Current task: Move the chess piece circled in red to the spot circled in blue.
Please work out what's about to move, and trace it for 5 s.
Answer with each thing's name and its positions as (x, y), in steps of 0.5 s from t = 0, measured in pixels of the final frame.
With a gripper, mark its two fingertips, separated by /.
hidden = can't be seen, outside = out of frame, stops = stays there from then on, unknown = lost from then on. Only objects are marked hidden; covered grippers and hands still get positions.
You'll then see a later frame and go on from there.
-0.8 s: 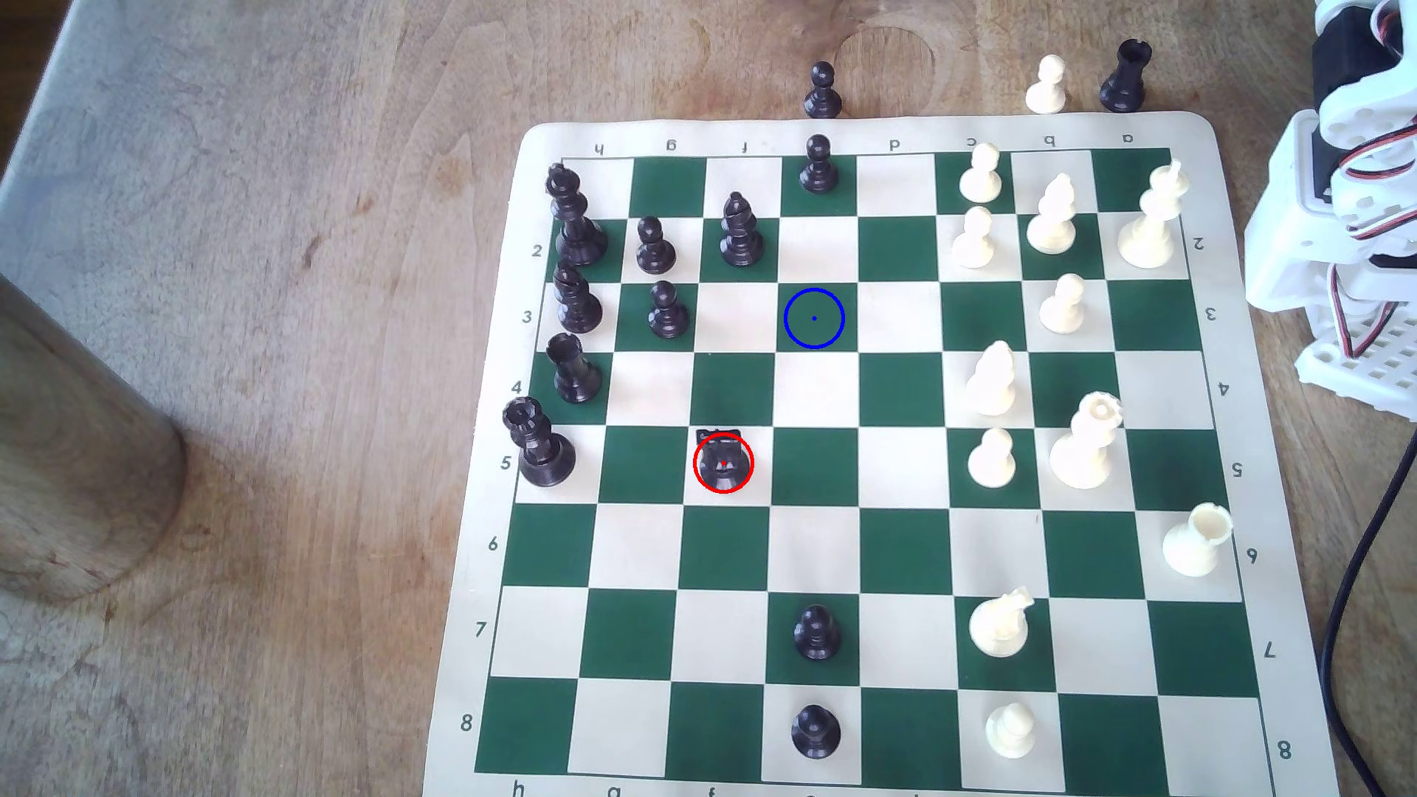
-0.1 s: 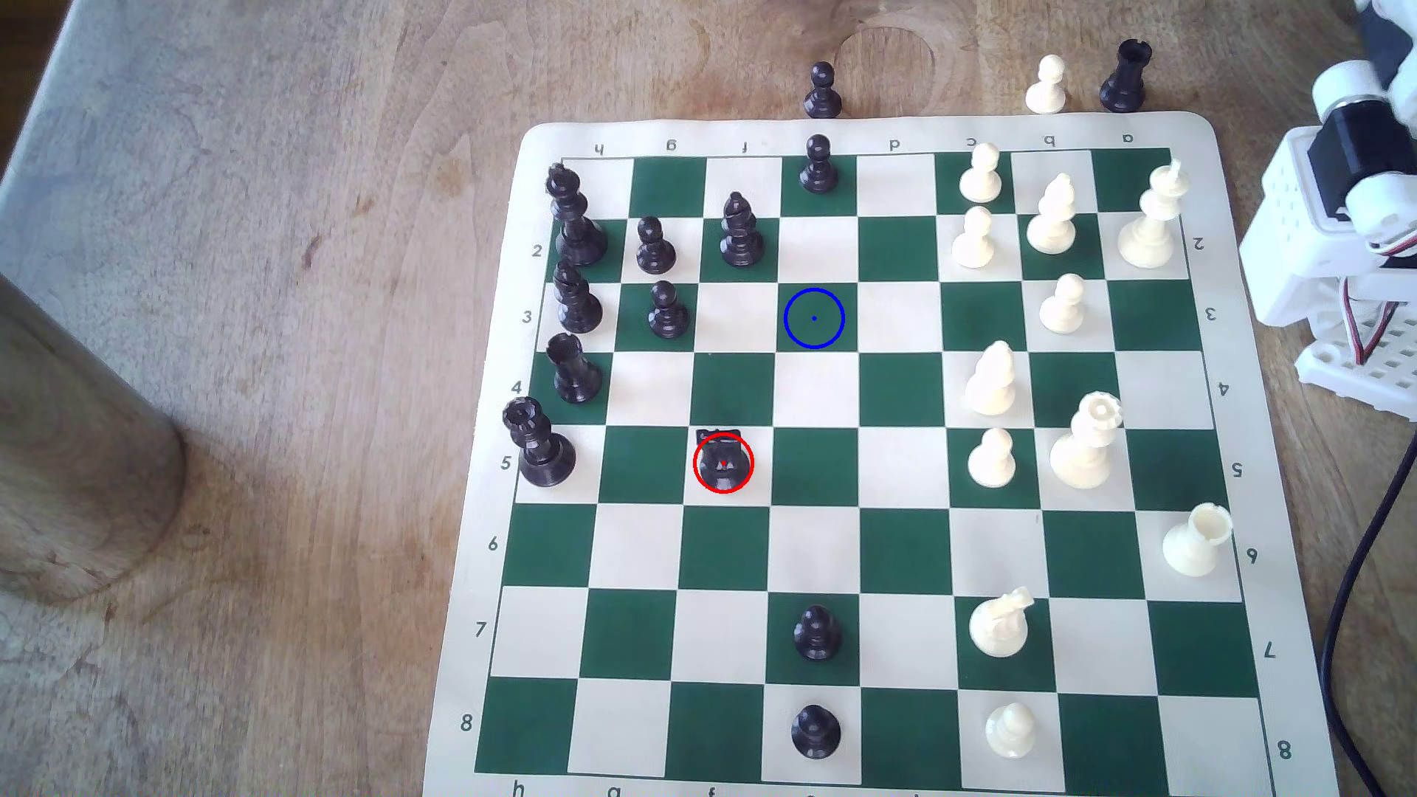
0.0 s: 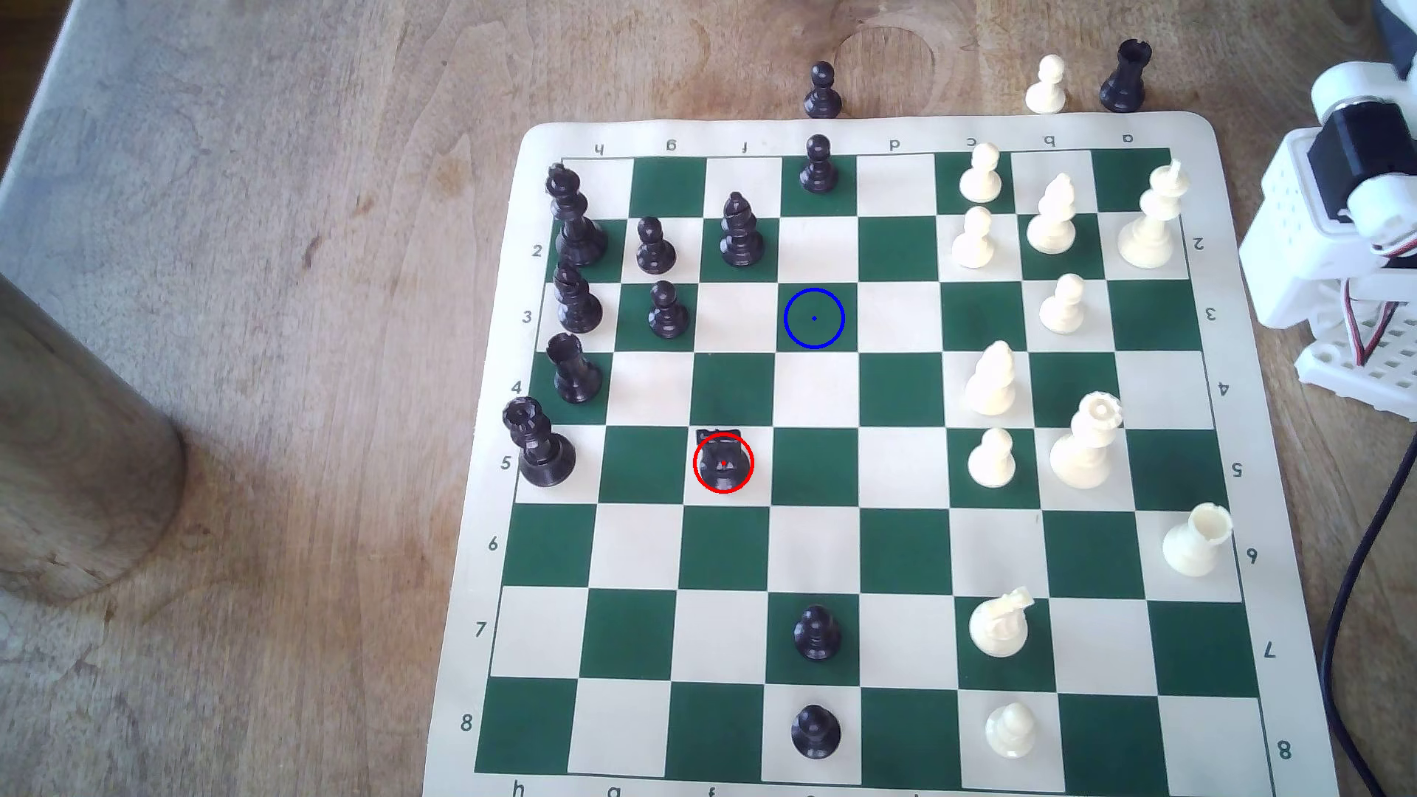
black knight chess piece: (722, 458) (722, 458) (722, 458) (722, 458) (722, 458) (722, 458) (722, 458) (722, 458) (721, 456) (720, 454) (749, 380)
gripper: outside outside (934, 244)/(937, 250) (853, 311)/(855, 318) (748, 336)/(747, 376) (734, 388)/(736, 438) (744, 425)/(747, 472) (717, 425)/(719, 472) (709, 439)/(712, 478) (704, 437)/(705, 445) (665, 366)/(665, 373)

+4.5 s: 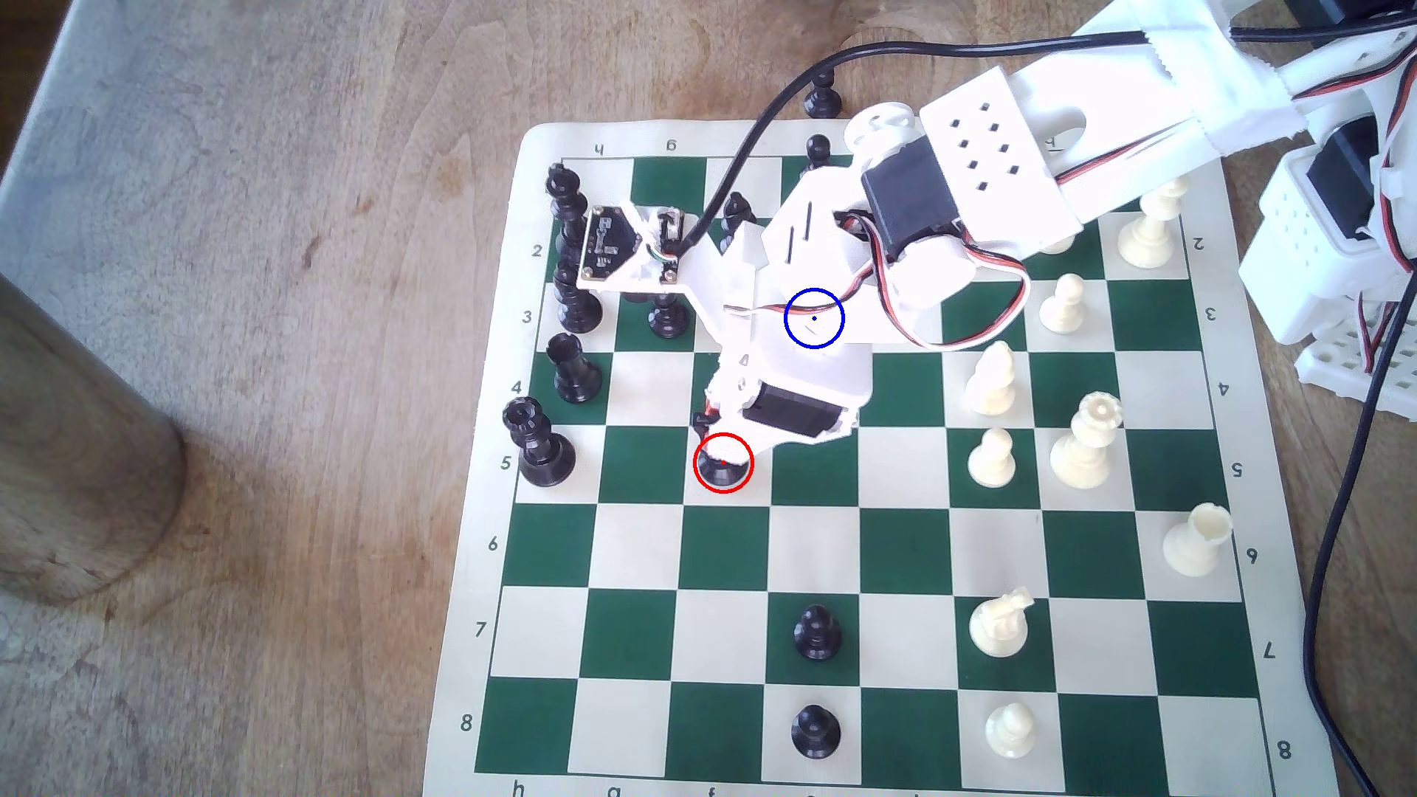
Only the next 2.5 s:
black knight chess piece: (720, 454) (749, 380) (778, 307) (810, 251) (830, 271) (815, 294)
gripper: (704, 437)/(705, 445) (665, 366)/(665, 373) (716, 252)/(715, 259) (807, 229)/(807, 235) (817, 244)/(816, 250) (800, 267)/(799, 274)

